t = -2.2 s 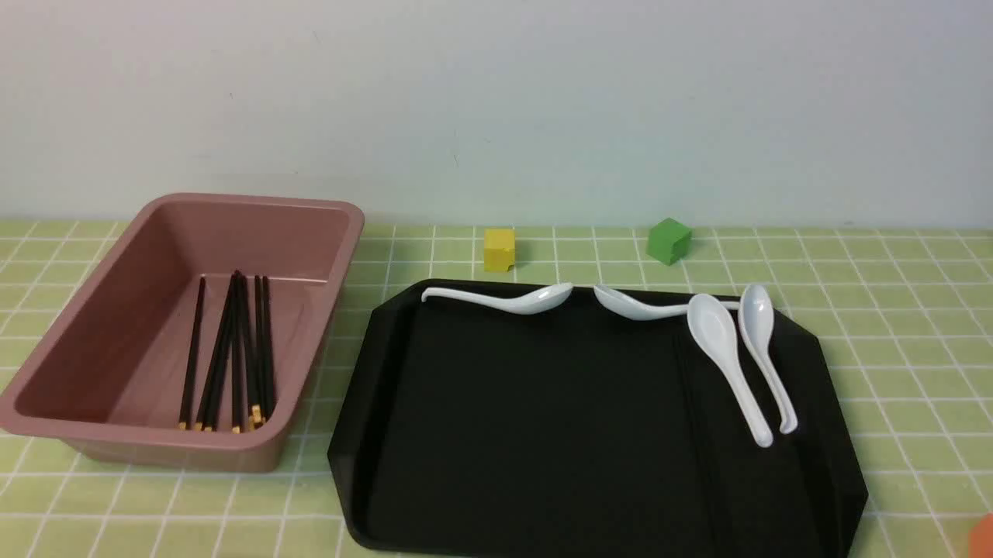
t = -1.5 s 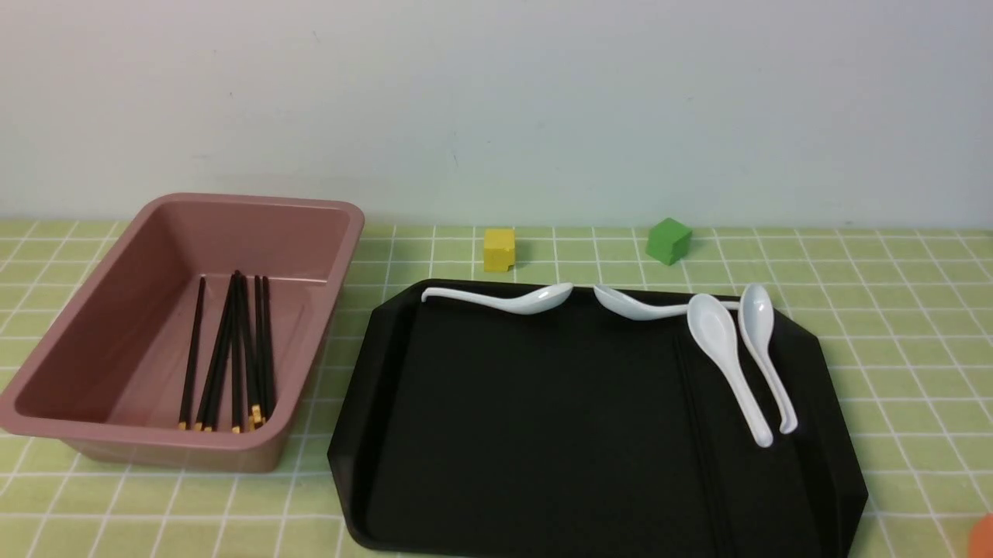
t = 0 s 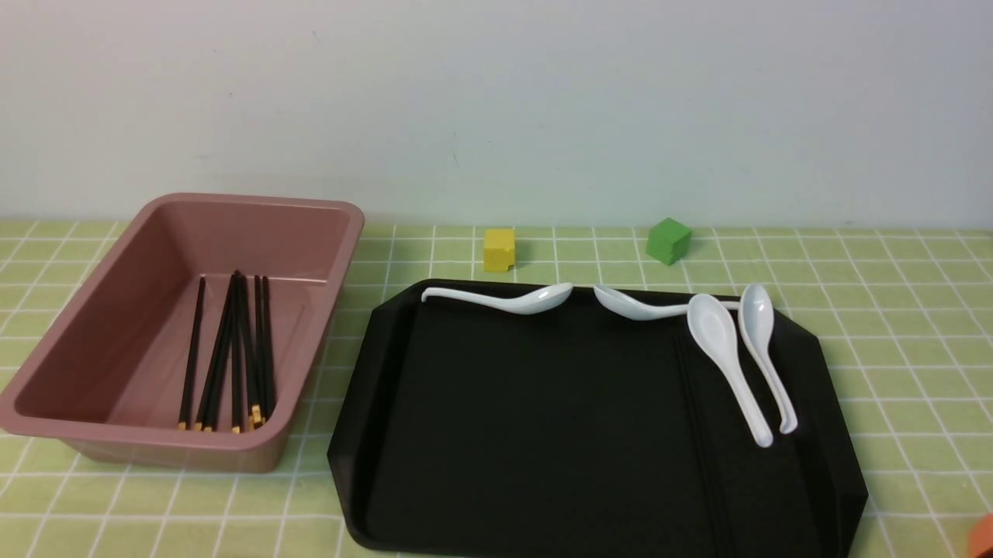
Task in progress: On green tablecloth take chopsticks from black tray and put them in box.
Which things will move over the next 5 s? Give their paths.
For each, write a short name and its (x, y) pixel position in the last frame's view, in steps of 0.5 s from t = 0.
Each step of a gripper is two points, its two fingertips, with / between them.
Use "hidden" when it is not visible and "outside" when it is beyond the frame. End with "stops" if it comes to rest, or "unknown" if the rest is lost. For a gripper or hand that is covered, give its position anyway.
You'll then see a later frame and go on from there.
pair of black chopsticks: (701, 437) (701, 437) (701, 437) (701, 437) (701, 437) (701, 437) (700, 437) (698, 437) (596, 384) (470, 371) (344, 357)
robot's right gripper: outside outside (928, 416)/(929, 416) (774, 517)/(776, 518) (718, 458)/(721, 458) (700, 449)/(728, 446) (686, 468)/(721, 467) (697, 471)/(710, 469) (595, 393)/(607, 394) (295, 232)/(307, 233) (219, 291)/(259, 281)

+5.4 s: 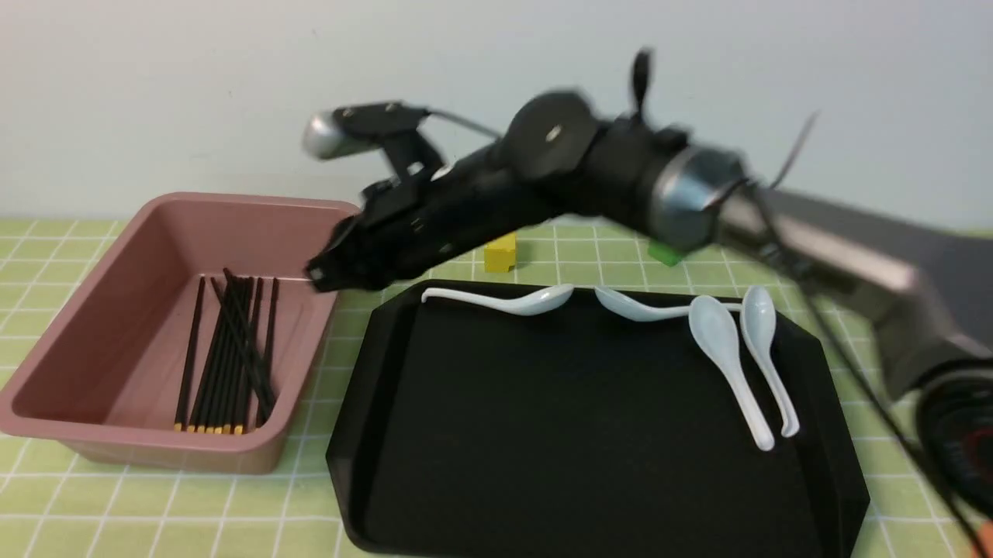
robot's right gripper: (321, 277)/(326, 275) (642, 162)/(643, 161) (954, 282)/(956, 282) outside outside outside outside outside outside stops

